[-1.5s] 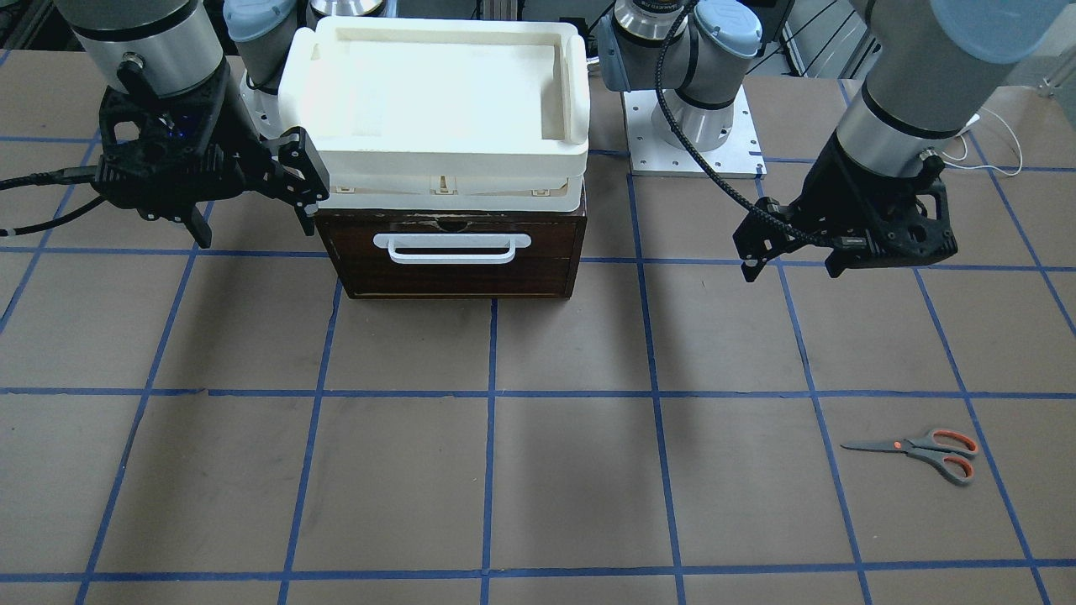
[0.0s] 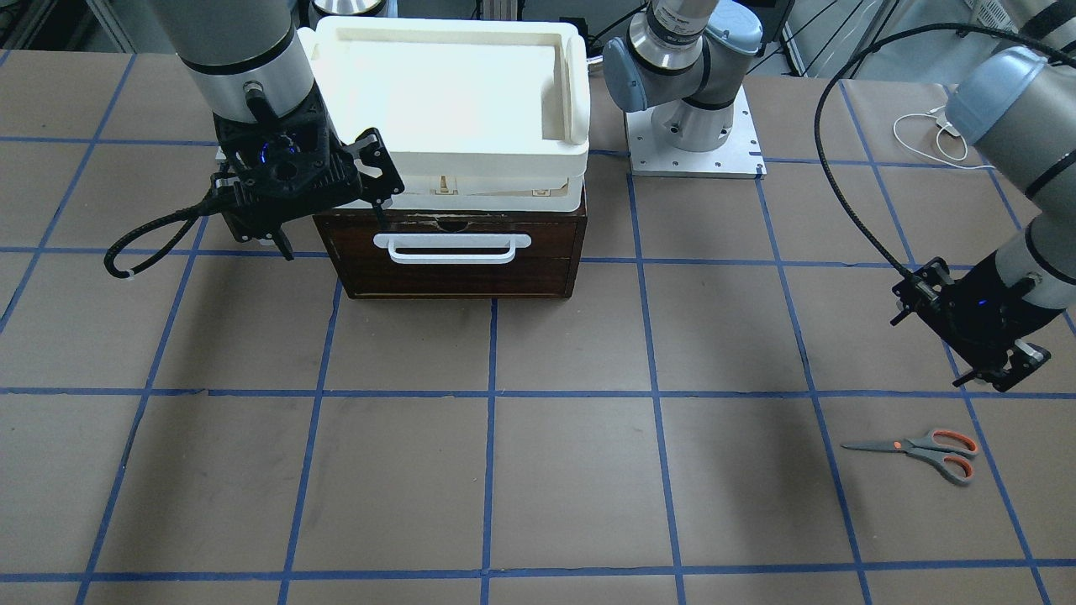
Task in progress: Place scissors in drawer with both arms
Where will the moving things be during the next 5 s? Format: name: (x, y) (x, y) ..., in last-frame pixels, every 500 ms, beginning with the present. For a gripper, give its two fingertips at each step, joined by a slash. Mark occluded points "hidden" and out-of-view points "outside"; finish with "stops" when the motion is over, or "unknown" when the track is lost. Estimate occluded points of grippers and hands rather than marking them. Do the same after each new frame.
orange and grey scissors: (925, 452) (925, 452) (925, 452) (925, 452) (925, 452) (925, 452) (925, 452) (925, 452) (922, 449) (910, 437) (899, 425)
robot's left gripper: (950, 381)/(893, 326) (944, 428)/(907, 366) (944, 459)/(920, 397) (927, 480)/(910, 420) (914, 489)/(902, 431) (921, 480)/(909, 427) (919, 476)/(908, 428) (912, 465)/(906, 440) (912, 466)/(908, 446) (903, 451)/(899, 430) (883, 432)/(878, 410)
robot's right gripper: (381, 227)/(295, 253) (383, 221)/(303, 262) (394, 221)/(333, 276) (409, 232)/(366, 296) (433, 243)/(414, 312) (443, 245)/(437, 313) (449, 248)/(450, 314) stops

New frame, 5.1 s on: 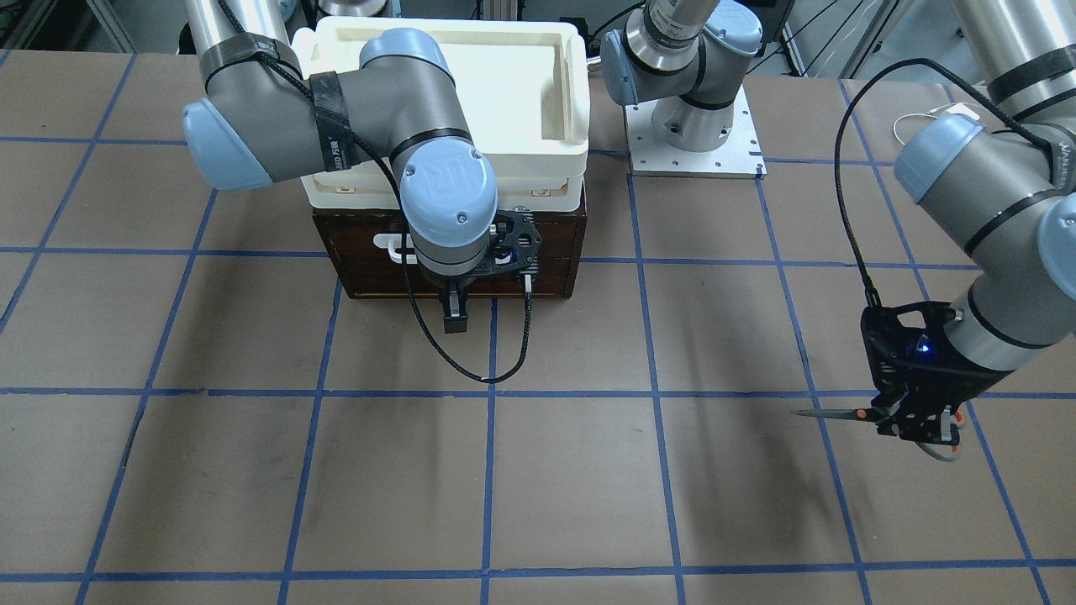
wooden drawer with white handle: (451, 245) (451, 245) (451, 245) (451, 248) (451, 252) (451, 255) (451, 257) (451, 261) (451, 266) (451, 272) (451, 278)
robot's right gripper: (449, 249)/(452, 312) (448, 253)/(452, 315) (447, 259)/(450, 322) (447, 262)/(450, 325) (438, 278)/(439, 342) (436, 285)/(436, 350) (437, 289)/(436, 353) (440, 301)/(440, 365) (443, 317)/(443, 382) (444, 328)/(444, 394) (443, 347)/(443, 415)

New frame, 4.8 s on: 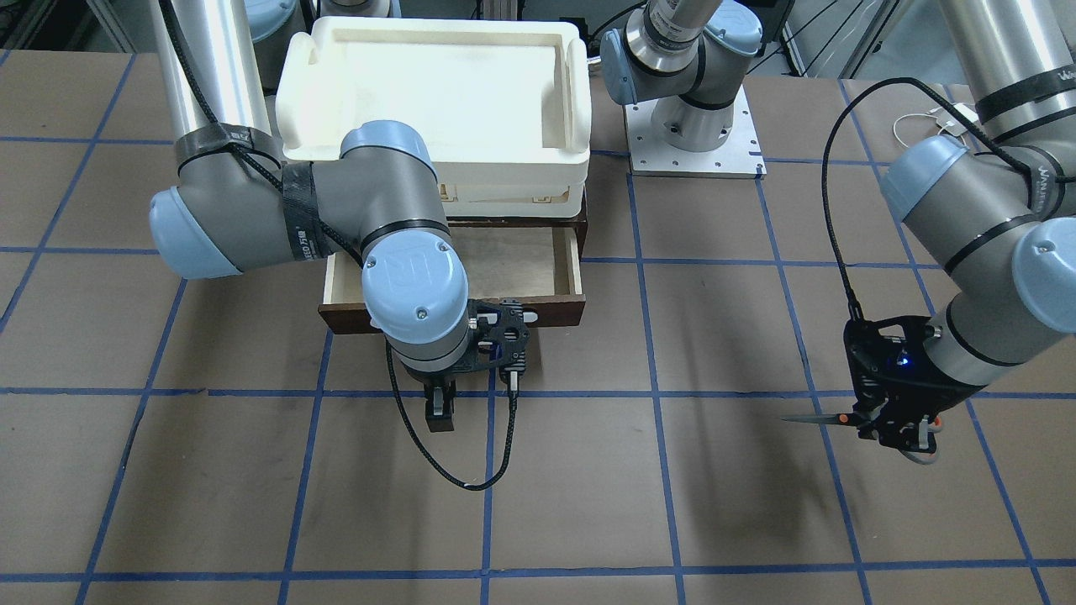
orange and grey scissors: (879, 425) (878, 427) (875, 428) (872, 429) (870, 430) (868, 430) (864, 431) (861, 432) (807, 432) (739, 412) (671, 384)
wooden drawer with white handle: (451, 276) (451, 285) (451, 291) stops
robot's left gripper: (860, 434)/(855, 412) (858, 436)/(854, 413) (855, 437)/(851, 415) (855, 438)/(850, 415) (851, 438)/(847, 416) (848, 439)/(844, 417) (846, 439)/(842, 417) (842, 439)/(838, 417) (793, 442)/(790, 419) (730, 427)/(726, 404) (658, 400)/(656, 377)
robot's right gripper: (443, 340)/(443, 407) (441, 360)/(440, 428) (439, 371)/(438, 440) (442, 382)/(440, 452) (443, 383)/(441, 453) (447, 383)/(445, 452) (441, 380)/(438, 451) (435, 344)/(429, 418) (356, 283)/(330, 360) (318, 229)/(271, 301) (315, 223)/(242, 283)

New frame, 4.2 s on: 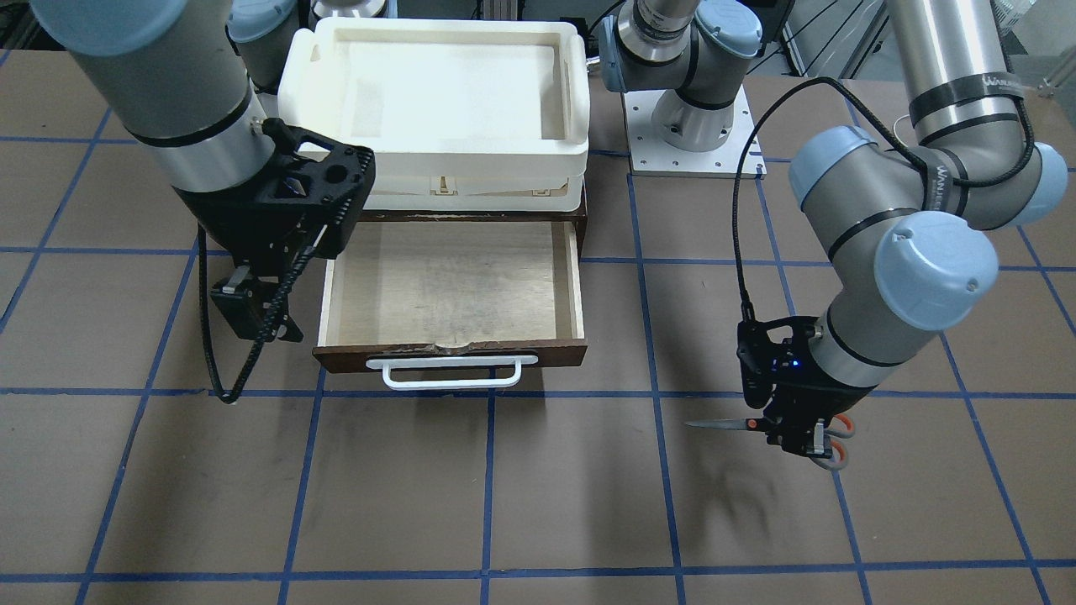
orange and grey scissors: (787, 432) (718, 404) (650, 376) (573, 339) (520, 306) (504, 281) (506, 281) (506, 287) (505, 298) stops
robot's left gripper: (772, 439)/(769, 416) (708, 420)/(705, 397) (636, 388)/(634, 366) (555, 346)/(556, 325) (503, 311)/(506, 291) (492, 287)/(496, 267) (495, 285)/(499, 266) (493, 291)/(499, 262) (521, 299)/(519, 264) (595, 306)/(565, 272) (740, 339)/(669, 311)
robot's right gripper: (333, 263)/(300, 340) (313, 223)/(259, 293) (316, 225)/(236, 279) (297, 230)/(197, 253) (288, 225)/(186, 237) (305, 220)/(204, 234) (301, 220)/(200, 234) (298, 223)/(198, 236) (297, 221)/(197, 233) (297, 217)/(197, 227) (299, 220)/(200, 224)

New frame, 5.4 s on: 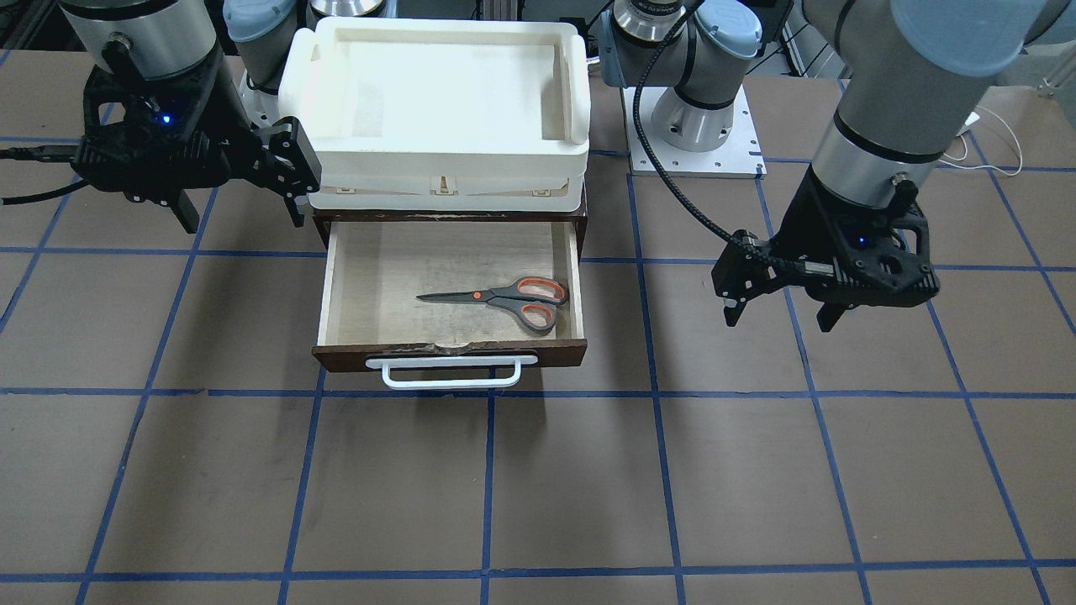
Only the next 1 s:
robot's left gripper: (813, 327)/(728, 321) (816, 296)/(736, 297) (809, 266)/(731, 268)

